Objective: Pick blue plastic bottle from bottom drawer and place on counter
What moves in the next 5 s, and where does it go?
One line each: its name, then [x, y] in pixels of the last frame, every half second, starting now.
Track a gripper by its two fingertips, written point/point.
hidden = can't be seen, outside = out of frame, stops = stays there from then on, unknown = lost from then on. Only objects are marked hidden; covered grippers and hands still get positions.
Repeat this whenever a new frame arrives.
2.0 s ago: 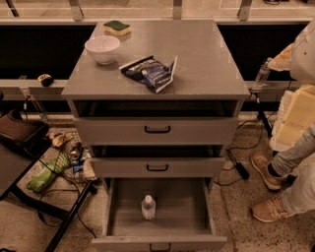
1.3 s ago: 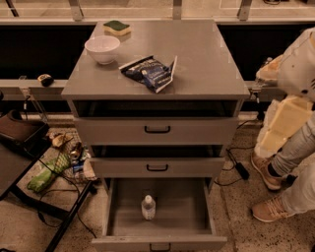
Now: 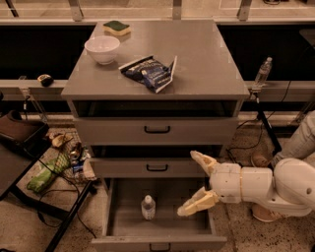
robot gripper: [191, 153]/[179, 213] [189, 155]/[173, 212] [188, 156]/[171, 212] [175, 161]/[157, 212] [164, 169]/[147, 215] [164, 182]/[148, 224] [164, 181]/[150, 222] [166, 181]/[154, 221] [166, 183]/[154, 221] [160, 185]/[151, 224] [154, 187]/[147, 224]

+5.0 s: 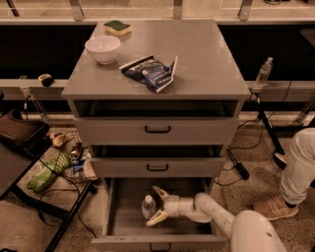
clear plastic bottle with white cap: [149, 208] [148, 208] [147, 208] [147, 208] [147, 208] [156, 204] [168, 196] [178, 192] [188, 187] [193, 173] [196, 156]
robot gripper: [154, 187]/[147, 224] [144, 192]/[141, 216] [141, 195]/[138, 213] [140, 196]/[139, 212] [140, 196]/[138, 211] [148, 191]/[146, 206] [160, 182]/[157, 198] [169, 174]/[165, 192] [178, 166]/[173, 187] [184, 151]/[176, 171] [187, 134]/[179, 153]

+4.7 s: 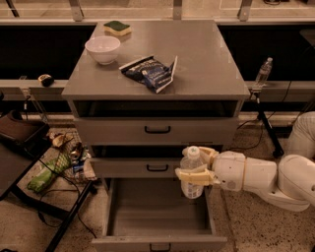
clear plastic bottle with white cap: [192, 173] [197, 147] [204, 99] [213, 46] [223, 4] [209, 7] [195, 10] [193, 26] [194, 31] stops
robot gripper: [184, 151]/[176, 171] [188, 125]/[180, 143] [196, 75]/[185, 91] [206, 25]/[193, 36] [218, 0]/[204, 0] [204, 0]/[194, 0] [191, 0]/[185, 0] [188, 6]/[181, 12] [190, 11]/[182, 16] stops

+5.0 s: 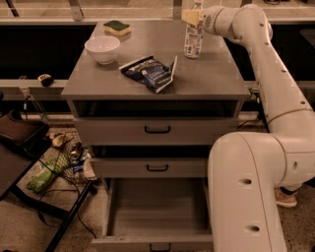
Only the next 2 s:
robot gripper: [190, 10]/[182, 15] [190, 7]/[175, 17] [190, 6]/[172, 18] [195, 4]/[177, 14] [208, 0]/[191, 2]

